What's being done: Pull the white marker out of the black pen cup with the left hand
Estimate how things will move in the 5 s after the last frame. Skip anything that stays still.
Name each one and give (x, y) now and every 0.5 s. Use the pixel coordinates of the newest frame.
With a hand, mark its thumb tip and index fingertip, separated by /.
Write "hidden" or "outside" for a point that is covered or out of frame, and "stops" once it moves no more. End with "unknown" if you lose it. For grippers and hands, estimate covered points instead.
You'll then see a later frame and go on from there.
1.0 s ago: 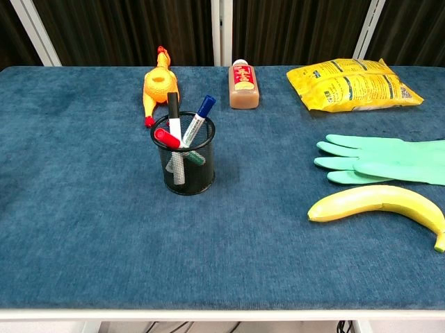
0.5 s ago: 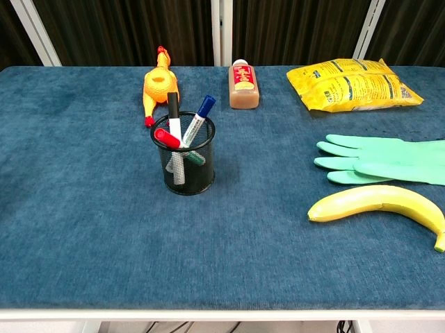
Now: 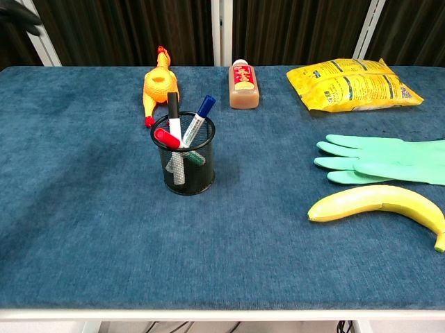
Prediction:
white marker with black cap: (176, 139) (176, 139) (176, 139) (176, 139) (176, 139) (176, 139) (176, 139) (176, 139) (176, 140) (178, 127) (165, 82)
black five-fingered robot hand: (38, 34)/(40, 22) (99, 85)/(124, 67) (133, 109)/(163, 93) (148, 109)/(173, 97) (160, 108)/(179, 99) (164, 104)/(178, 98) (165, 103)/(178, 98) (168, 104)/(179, 99) (169, 104)/(177, 99) (172, 90)/(179, 85) (154, 37)/(163, 32)

